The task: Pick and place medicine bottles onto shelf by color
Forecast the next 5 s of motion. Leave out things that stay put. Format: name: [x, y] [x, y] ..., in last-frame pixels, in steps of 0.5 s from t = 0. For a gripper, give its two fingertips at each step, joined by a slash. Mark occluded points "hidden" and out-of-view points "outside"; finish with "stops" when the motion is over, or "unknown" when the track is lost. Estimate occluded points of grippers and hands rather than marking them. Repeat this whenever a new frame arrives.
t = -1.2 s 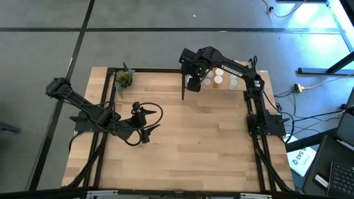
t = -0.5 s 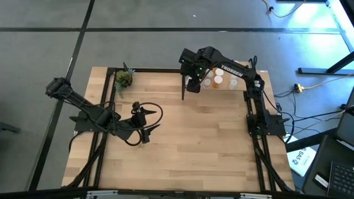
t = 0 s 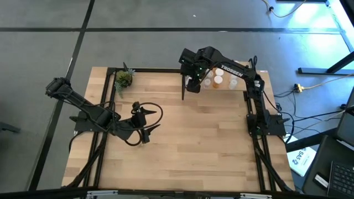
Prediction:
robot's left gripper: [157, 112]/[160, 124] [157, 112]/[160, 124] [157, 112]/[160, 124] [157, 112]/[160, 124] [158, 115]/[161, 127] [161, 127]/[161, 139] [160, 124]/[161, 132] [139, 115]/[139, 116] [127, 122]/[127, 123] [122, 130]/[122, 130] [124, 137]/[124, 137]
robot's right gripper: [192, 84]/[193, 78] [193, 84]/[194, 78] [192, 85]/[194, 76] [195, 82]/[197, 73] [202, 86]/[202, 83] [213, 91]/[213, 91] [224, 97]/[224, 97] [235, 104]/[235, 103] [235, 117]/[235, 117] [228, 124]/[228, 124] [227, 127]/[227, 127]

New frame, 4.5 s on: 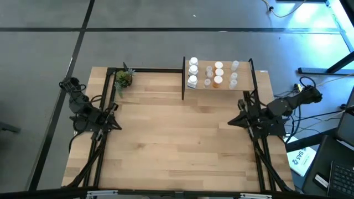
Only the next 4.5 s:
robot's left gripper: [122, 130]/[122, 130] [124, 137]/[124, 137] [128, 138]/[128, 138] stops
robot's right gripper: [228, 124]/[228, 124] [227, 127]/[227, 127] [222, 131]/[222, 131] stops

